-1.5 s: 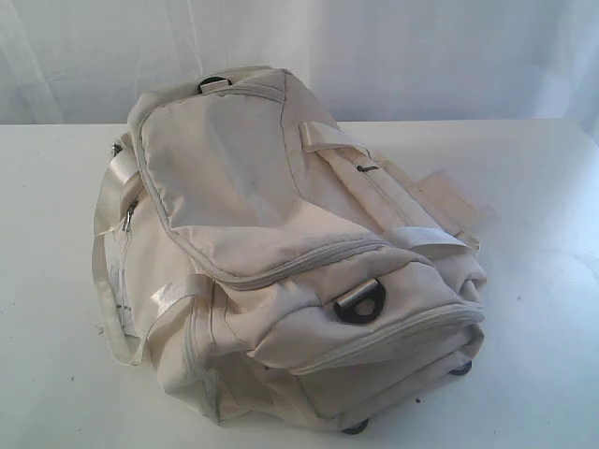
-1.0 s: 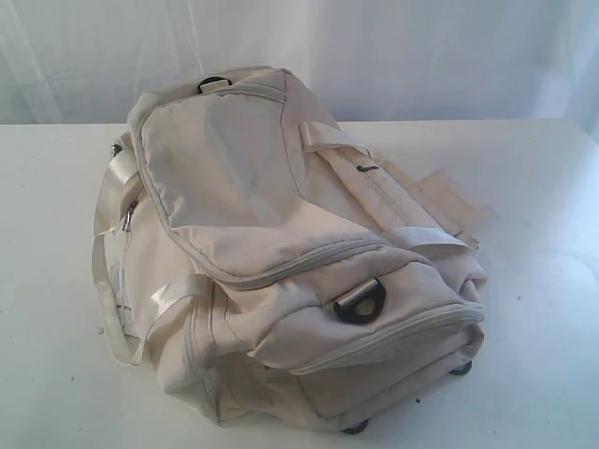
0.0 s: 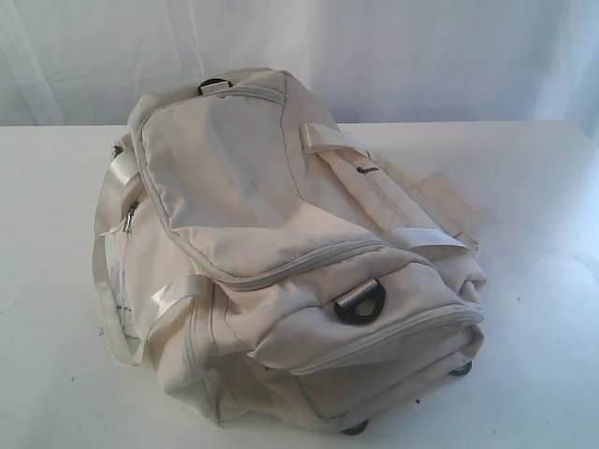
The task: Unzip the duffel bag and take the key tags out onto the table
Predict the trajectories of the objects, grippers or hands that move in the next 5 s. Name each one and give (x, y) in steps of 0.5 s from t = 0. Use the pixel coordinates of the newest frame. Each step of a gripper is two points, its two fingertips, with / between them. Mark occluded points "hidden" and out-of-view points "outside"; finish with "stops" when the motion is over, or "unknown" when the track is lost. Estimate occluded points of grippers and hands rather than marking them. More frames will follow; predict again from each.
beige duffel bag: (285, 253) (285, 253) (285, 253) (285, 253) (285, 253) (285, 253) (285, 254) (277, 251) (255, 253) (226, 270) (216, 281)
robot's left gripper: outside outside outside outside (115, 61)/(117, 61) (145, 72)/(178, 76) (172, 119)/(181, 120) (155, 107)/(163, 107) (103, 127)/(112, 128) (35, 228)/(46, 228) (28, 260)/(40, 260)
robot's right gripper: outside outside outside outside (535, 294)/(548, 296) (447, 322)/(512, 340) (427, 302)/(487, 327) (426, 295)/(444, 306) (445, 212)/(450, 214) (405, 152)/(409, 154) (384, 127)/(393, 130)

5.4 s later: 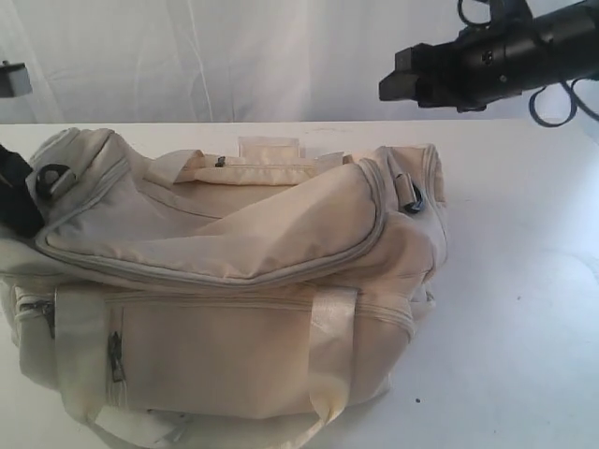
robot's left gripper: (14, 227)/(45, 228) (107, 92)/(134, 83) (287, 134)/(316, 124) (312, 162)/(340, 152) (338, 174)/(352, 170) (335, 119)/(337, 119) (322, 82)/(323, 82) stops
robot's right gripper: (380, 93)/(417, 99) (378, 113)/(409, 120) (429, 202)/(429, 202) (431, 207)/(431, 207) (431, 206)/(431, 206) (433, 162)/(433, 162) (418, 39)/(418, 39) (393, 69)/(406, 75) (352, 92)/(381, 117) (329, 118)/(361, 135) (348, 110)/(359, 116)

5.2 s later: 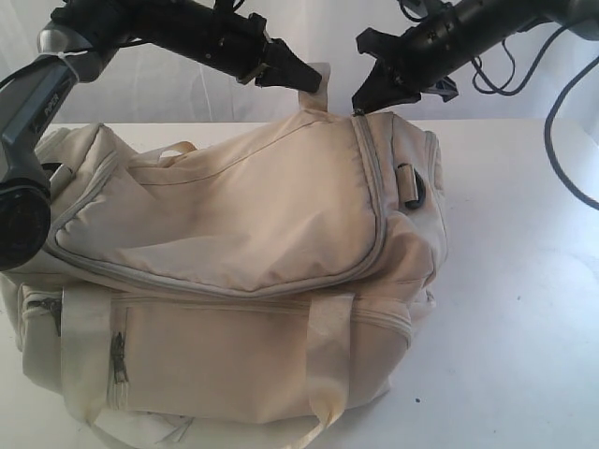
robot's right gripper: (352, 109)/(356, 110) (327, 127)/(360, 133) (354, 81)/(355, 81) (364, 96)/(365, 96) (353, 131)/(354, 131) (330, 121)/(359, 112) (332, 134)/(362, 110) (335, 151)/(361, 132) (350, 146)/(351, 145) (361, 128)/(362, 127) (381, 136)/(382, 136)

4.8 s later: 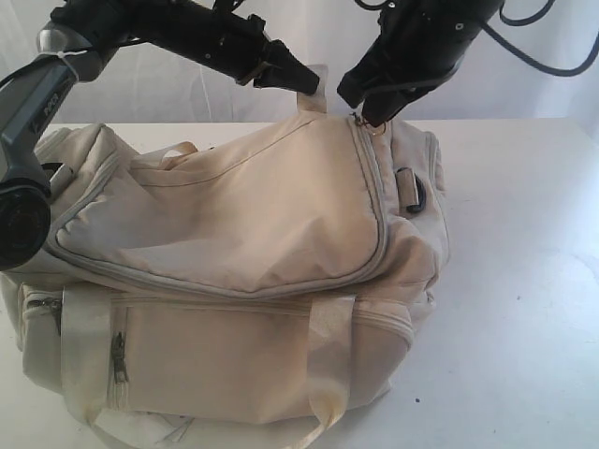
robot's left gripper: (320, 83)/(322, 83) (320, 83)/(322, 83) (320, 84)/(322, 83) (320, 84)/(322, 83) (320, 84)/(322, 83) (320, 84)/(322, 83) (312, 85)/(330, 79) (260, 34)/(282, 22) (226, 28)/(231, 26) (154, 129)/(156, 129) (240, 331)/(242, 334)
robot's right gripper: (368, 121)/(369, 121) (405, 165)/(406, 165) (386, 277)/(387, 276) (312, 317)/(314, 316) (301, 316)/(302, 315) (292, 317)/(301, 309) (288, 282)/(328, 247) (351, 228)/(410, 181) (380, 215)/(432, 170) (392, 182)/(422, 163) (422, 190)/(435, 185)

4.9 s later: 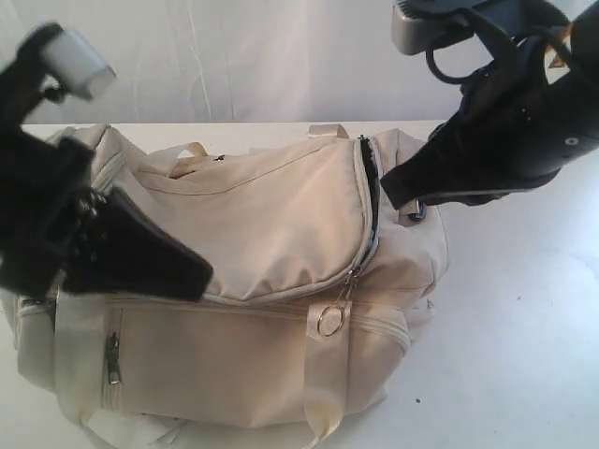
robot's left gripper: (209, 276)/(211, 277) (343, 369)/(346, 373) (316, 323)/(355, 371) (306, 301)/(347, 341) (323, 315)/(358, 345) (339, 311)/(344, 315) (344, 301)/(349, 305) (322, 321)/(327, 325) (283, 339)/(287, 344) (138, 332)/(143, 337) (14, 298)/(20, 303)
robot's right gripper: (422, 194)/(439, 186) (371, 212)/(407, 203) (331, 207)/(380, 201) (317, 220)/(365, 218) (317, 220)/(365, 218) (316, 221)/(365, 218) (299, 236)/(364, 235) (343, 241)/(350, 240) (359, 241)/(362, 241) (360, 237)/(362, 237) (360, 236)/(363, 236)

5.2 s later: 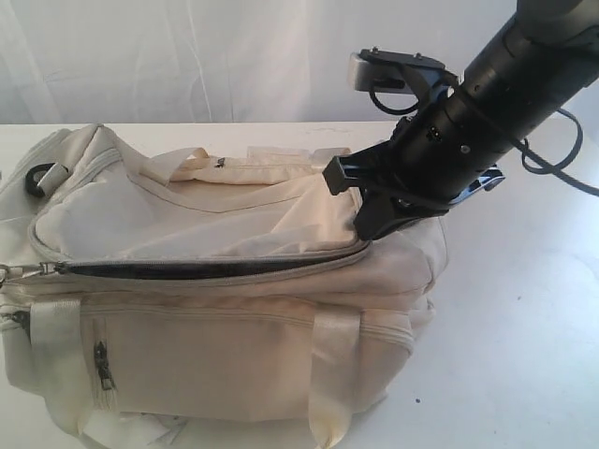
robot's left gripper: outside outside (7, 296)/(12, 299) outside outside outside outside (26, 171)/(32, 173) (62, 145)/(68, 147) (95, 108)/(100, 110) (118, 114)/(122, 116)
robot's right gripper: (361, 231)/(364, 231) (352, 224)/(376, 221) (288, 180)/(316, 163) (99, 311)/(137, 231) (106, 304)/(120, 269) (139, 315)/(140, 311) (161, 332)/(162, 329) (164, 333)/(166, 329) (167, 335)/(168, 331) (168, 335)/(170, 332) (171, 338)/(172, 335)

